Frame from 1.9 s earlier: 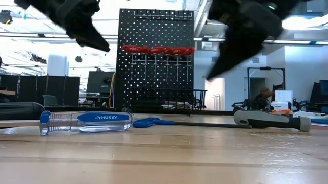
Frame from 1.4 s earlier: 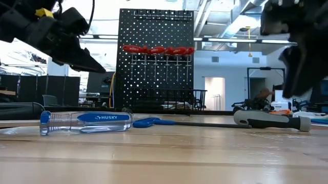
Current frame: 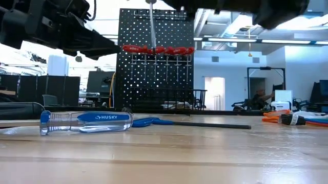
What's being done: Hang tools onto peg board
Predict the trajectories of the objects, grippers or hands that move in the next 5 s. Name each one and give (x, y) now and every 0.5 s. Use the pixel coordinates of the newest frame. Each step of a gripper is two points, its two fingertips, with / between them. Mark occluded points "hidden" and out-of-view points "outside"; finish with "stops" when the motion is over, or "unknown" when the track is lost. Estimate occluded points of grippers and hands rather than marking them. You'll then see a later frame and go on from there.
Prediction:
grey and black screwdriver: (151, 5) (142, 7) (133, 9) (133, 13) (131, 11) (128, 6) (127, 5) hidden hidden (182, 4) (185, 4)
robot's left gripper: (118, 51)/(111, 48) (138, 62)/(135, 59) (136, 63)/(135, 63) (134, 70)/(134, 70) (130, 57)/(130, 57) (129, 50)/(129, 50) (129, 50)/(129, 49) (118, 79)/(115, 79) (117, 80)/(114, 80) stops
robot's right gripper: outside outside outside outside/(134, 6) (128, 33)/(135, 41) (124, 28)/(127, 31) (125, 32)/(126, 32) (163, 5)/(163, 5) (186, 13)/(186, 13) (180, 22)/(180, 22) (185, 14)/(185, 14)

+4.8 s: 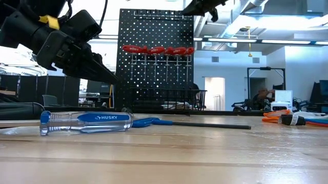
grey and black screwdriver: (184, 2) (187, 8) (185, 9) (185, 9) (185, 9) (185, 10) (186, 11) (189, 11) (187, 10) stops
robot's right gripper: (182, 14)/(182, 14) (186, 24)/(186, 24) (186, 32)/(187, 33) (187, 26)/(192, 29) (184, 29)/(185, 30) (179, 31)/(179, 31) (192, 22)/(192, 22) (182, 42)/(183, 42) (183, 20)/(184, 21) (164, 21)/(164, 21) (171, 22)/(171, 23)

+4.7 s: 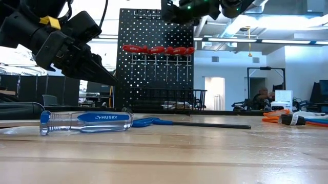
grey and black screwdriver: (183, 8) (187, 11) (186, 11) (186, 13) (186, 13) (187, 13) stops
robot's right gripper: (164, 20)/(165, 20) (174, 27)/(175, 27) (169, 26)/(173, 27) (165, 22)/(174, 29) (169, 26)/(170, 27) (176, 28)/(176, 29) (183, 38)/(183, 38) (183, 44)/(187, 44) (194, 37)/(198, 38) (203, 75)/(205, 76) (182, 104)/(185, 103)

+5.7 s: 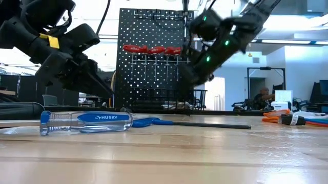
small black-handled screwdriver: (130, 112) (130, 112) (129, 111) (135, 106) (161, 83) hidden (179, 3) (177, 6) (176, 9) (176, 11) hidden
robot's left gripper: (109, 92)/(106, 95) (101, 95)/(101, 100) (98, 99)/(97, 104) (98, 99)/(97, 104) (97, 100)/(96, 104) (101, 97)/(101, 101) stops
robot's right gripper: (176, 92)/(179, 92) (143, 87)/(148, 88) (132, 116)/(142, 115) (142, 122)/(143, 122) (161, 71)/(161, 71) outside (178, 6)/(178, 6) (176, 16)/(176, 17) (174, 23)/(174, 23) (170, 30)/(176, 33) (175, 15)/(181, 17)

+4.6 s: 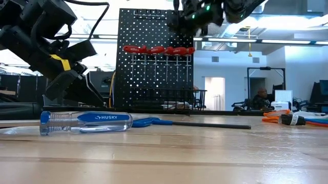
blue and clear Husky screwdriver: (64, 123) (64, 123) (64, 123) (64, 123) (64, 123) (64, 123) (64, 123) (110, 115) (128, 103) (126, 98) (126, 97)
robot's left gripper: (101, 99)/(100, 102) (100, 99)/(99, 103) (105, 95)/(103, 99) (104, 96)/(103, 100) (104, 96)/(103, 100) (102, 98)/(101, 102) (94, 98)/(91, 101) (97, 88)/(89, 92) (106, 89)/(97, 93) (101, 103)/(94, 107) (99, 105)/(99, 105)
robot's right gripper: (169, 29)/(176, 31) (174, 13)/(180, 15) (119, 36)/(119, 44) (91, 85)/(88, 90) (93, 88)/(89, 92) (78, 71)/(76, 77) (106, 125)/(104, 120) (146, 124)/(144, 123) (158, 99)/(159, 101) (152, 96)/(154, 98) (150, 95)/(152, 97)

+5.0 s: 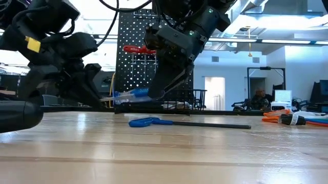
blue and clear Husky screwdriver: (126, 97) (120, 42) hidden hidden (140, 9) (140, 10) (140, 9) (140, 9) stops
robot's left gripper: (99, 105)/(99, 105) (103, 73)/(103, 73) (138, 9)/(138, 9) (140, 10)/(140, 10) (141, 22)/(141, 22) (139, 31)/(144, 26) (125, 26)/(129, 23) (140, 21)/(140, 21) (140, 33)/(140, 33) (125, 29)/(125, 29) (65, 43)/(64, 43)
robot's right gripper: (150, 95)/(152, 97) (178, 83)/(184, 80) (157, 79)/(167, 78) (158, 79)/(167, 78) (158, 79)/(167, 78) (158, 80)/(167, 79) (159, 81)/(168, 79) (158, 81)/(167, 79) (159, 80)/(168, 79) (159, 80)/(168, 79) (156, 77)/(166, 77)

